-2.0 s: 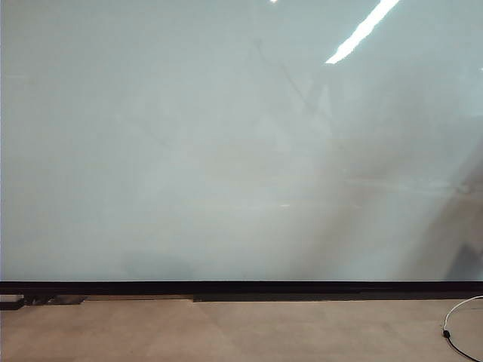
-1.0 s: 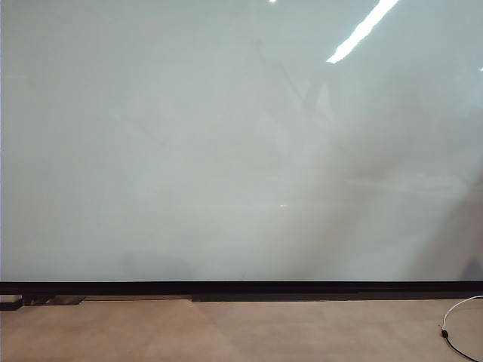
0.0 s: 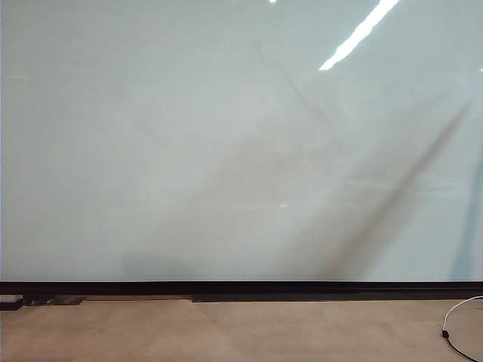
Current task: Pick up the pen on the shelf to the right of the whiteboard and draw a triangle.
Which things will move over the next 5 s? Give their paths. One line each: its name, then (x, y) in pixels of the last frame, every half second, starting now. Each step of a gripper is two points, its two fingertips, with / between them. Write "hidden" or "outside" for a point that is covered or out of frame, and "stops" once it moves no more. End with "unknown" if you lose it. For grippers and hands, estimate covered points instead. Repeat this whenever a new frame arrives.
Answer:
white marker pen: hidden (353, 71) (299, 39) (260, 49) (255, 55) (250, 42) (257, 42) (259, 49) (253, 63) (238, 97) (221, 133)
robot's right gripper: outside (378, 60)/(383, 62) (293, 53)/(297, 55) (277, 48)/(281, 50) (268, 52)/(272, 54) (258, 28)/(263, 29) (271, 34)/(276, 34) (273, 40)/(278, 41) (270, 62)/(275, 62) (255, 112)/(260, 112) (240, 140)/(244, 140)

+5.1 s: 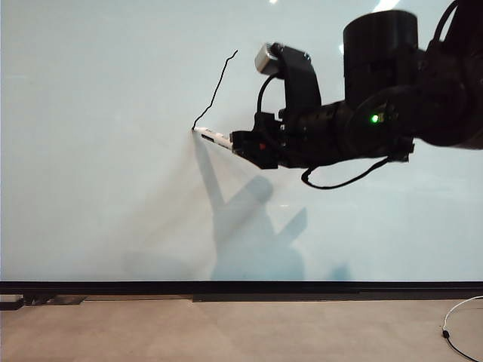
white marker pen: (218, 140) (216, 165) (216, 172) (215, 173) (235, 171) (287, 169) (336, 168) (386, 160) (358, 131) (293, 66) (270, 68)
robot's right gripper: (238, 148)/(242, 148) (234, 177)/(238, 177) (231, 181)/(235, 181) (231, 182)/(236, 182) (249, 178)/(253, 178) (307, 178)/(311, 178) (358, 174)/(363, 174) (410, 167)/(415, 167) (382, 145)/(387, 145) (303, 68)/(307, 68) (284, 82)/(288, 82)

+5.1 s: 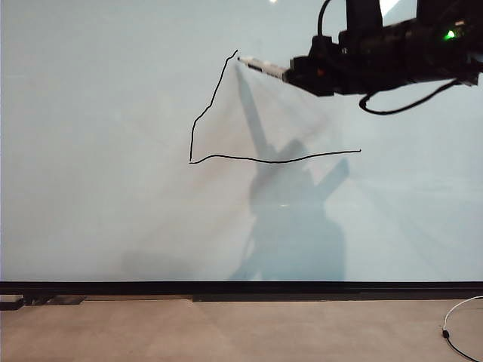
white marker pen: (268, 69) (269, 60) (271, 63) (285, 78) (309, 103) (349, 132) (368, 141) (378, 134) (366, 132) (359, 146) (356, 139)
robot's right gripper: (284, 79)/(288, 79) (282, 64)/(286, 64) (286, 71)/(290, 70) (304, 94)/(308, 94) (324, 115)/(329, 114) (364, 143)/(368, 142) (395, 164)/(400, 163) (398, 148)/(402, 147) (382, 140)/(386, 140) (376, 161)/(380, 161) (375, 152)/(379, 152)

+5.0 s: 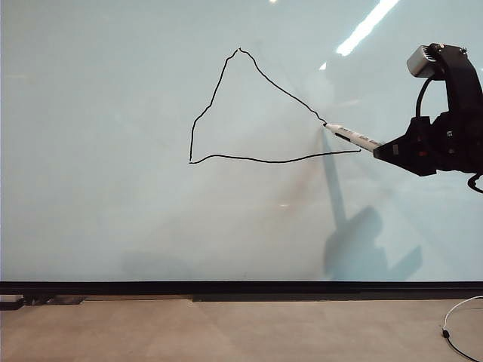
white marker pen: (356, 139) (352, 137) (375, 151) (428, 162) (438, 120) (465, 98) (481, 100) hidden hidden hidden hidden
robot's right gripper: (375, 152)/(378, 152) (373, 152)/(376, 151) (396, 166)/(400, 166) (442, 177)/(447, 177) (458, 134)/(464, 134) outside outside outside outside outside outside

